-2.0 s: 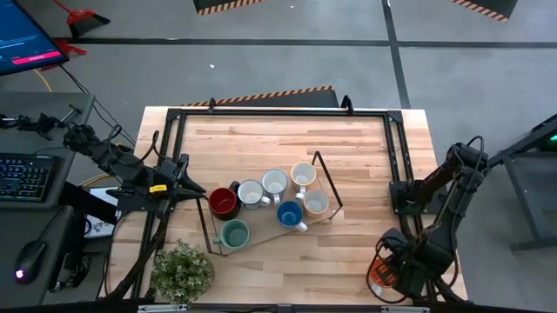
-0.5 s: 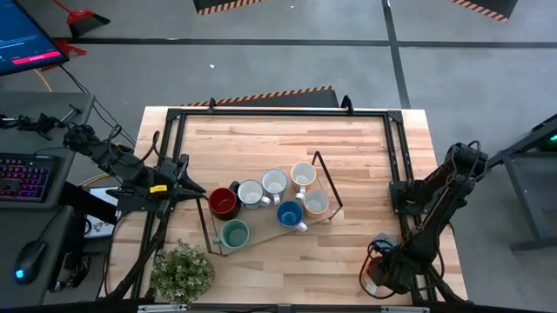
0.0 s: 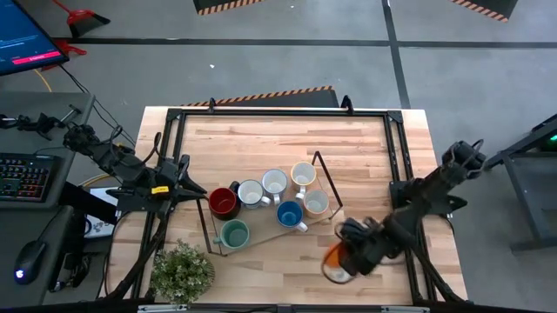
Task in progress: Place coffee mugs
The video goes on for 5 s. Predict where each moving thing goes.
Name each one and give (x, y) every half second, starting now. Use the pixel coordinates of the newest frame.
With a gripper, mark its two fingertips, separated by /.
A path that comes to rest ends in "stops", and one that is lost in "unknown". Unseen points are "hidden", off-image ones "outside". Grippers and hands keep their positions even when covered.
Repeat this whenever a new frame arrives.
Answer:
orange mug: (339, 260) (295, 225) (273, 223) (261, 226) (259, 229) (263, 235) (281, 256) (278, 274) (283, 275) (289, 273) (293, 270)
robot's left gripper: (207, 194)/(206, 197) (209, 196)/(209, 199) (190, 191)/(188, 194) (181, 184)/(179, 187) (181, 184)/(179, 187) (190, 178)/(188, 180) (205, 184)/(204, 187) (203, 188)/(201, 191) stops
robot's right gripper: (345, 249)/(345, 249) (295, 210)/(295, 210) (271, 208)/(271, 208) (263, 213)/(263, 213) (250, 206)/(250, 206) (267, 223)/(267, 223) (291, 247)/(291, 247) (284, 269)/(284, 269) (297, 269)/(297, 269) (302, 270)/(302, 270) (309, 267)/(309, 267)

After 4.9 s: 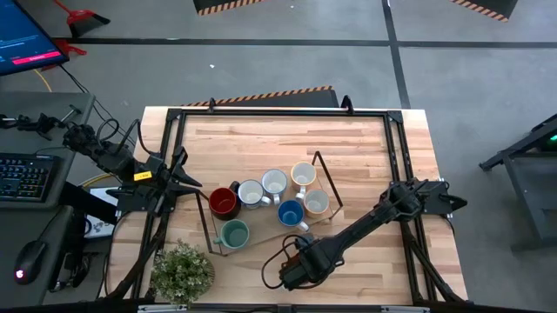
robot's left gripper: (203, 188)/(202, 191) (203, 188)/(202, 191) (203, 189)/(202, 192) (204, 190)/(203, 192) (204, 190)/(203, 192) (204, 190)/(203, 192) (204, 188)/(203, 191) (217, 189)/(216, 192) (239, 199)/(238, 202) (252, 205)/(251, 208) (291, 231)/(290, 234)
robot's right gripper: (310, 267)/(310, 267) (307, 266)/(307, 266) (303, 267)/(304, 267) (300, 266)/(305, 264) (294, 263)/(302, 259) (301, 260)/(309, 255) (314, 261)/(316, 252) (339, 230)/(338, 225) (360, 221)/(360, 220) (382, 240)/(382, 239) (369, 242)/(369, 242)

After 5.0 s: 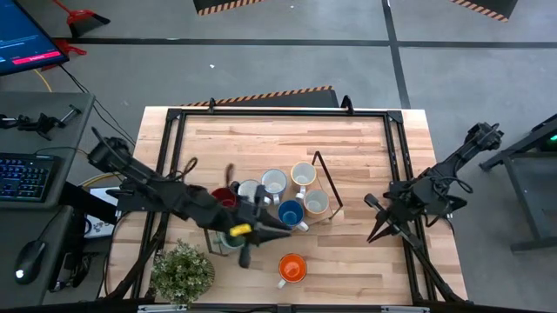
robot's left gripper: (291, 231)/(290, 234) (286, 259)/(285, 266) (295, 268)/(294, 277) (295, 273)/(295, 280) (298, 274)/(299, 280) (283, 259)/(284, 264) (284, 256)/(287, 263) (286, 251)/(289, 259) (284, 255)/(287, 262) stops

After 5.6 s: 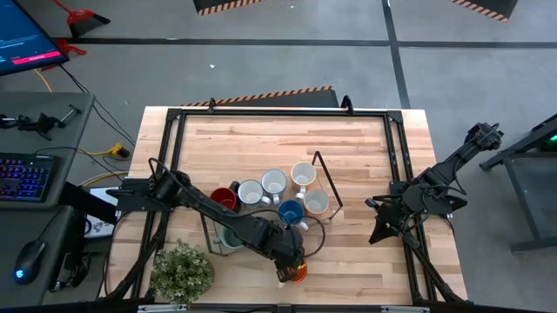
orange mug: (292, 269) (292, 269) (292, 268) (291, 268) (279, 263) (275, 248) (273, 240) (271, 235) (271, 232) stops
robot's left gripper: (286, 251)/(289, 258) (288, 247)/(291, 254) (289, 251)/(291, 258) (288, 258)/(288, 258) (278, 251)/(278, 251) (266, 237)/(266, 237) (261, 228)/(261, 228) (257, 225)/(257, 225) (259, 219)/(259, 219) stops

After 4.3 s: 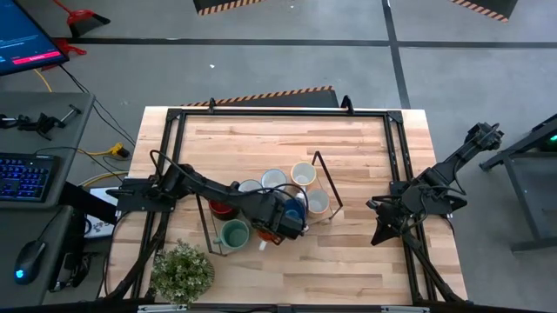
robot's left gripper: (260, 217)/(260, 217) (260, 216)/(261, 217) (259, 216)/(261, 218) (259, 215)/(262, 218) (259, 210)/(262, 213) (257, 207)/(260, 210) (238, 186)/(240, 191) (212, 172)/(213, 177) (190, 167)/(189, 172) (186, 175)/(184, 179) (199, 185)/(198, 189)
robot's right gripper: (373, 245)/(373, 245) (373, 245)/(373, 245) (373, 245)/(373, 245) (373, 245)/(373, 245) (373, 245)/(373, 245) (372, 245)/(372, 245) (368, 240)/(368, 240) (362, 233)/(362, 233) (385, 214)/(385, 214) (395, 208)/(395, 208) (390, 206)/(390, 206)

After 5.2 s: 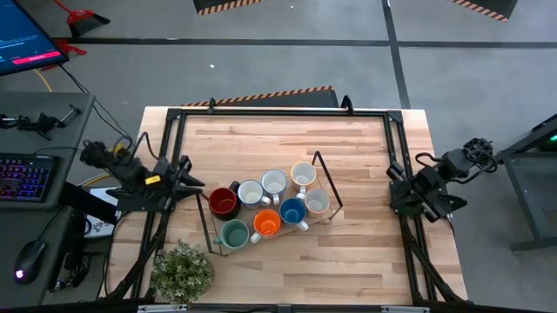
robot's right gripper: (389, 207)/(389, 207) (389, 207)/(389, 207) (400, 218)/(400, 218) (391, 223)/(391, 223) (378, 231)/(378, 231) (375, 229)/(375, 229) (370, 227)/(370, 227) stops

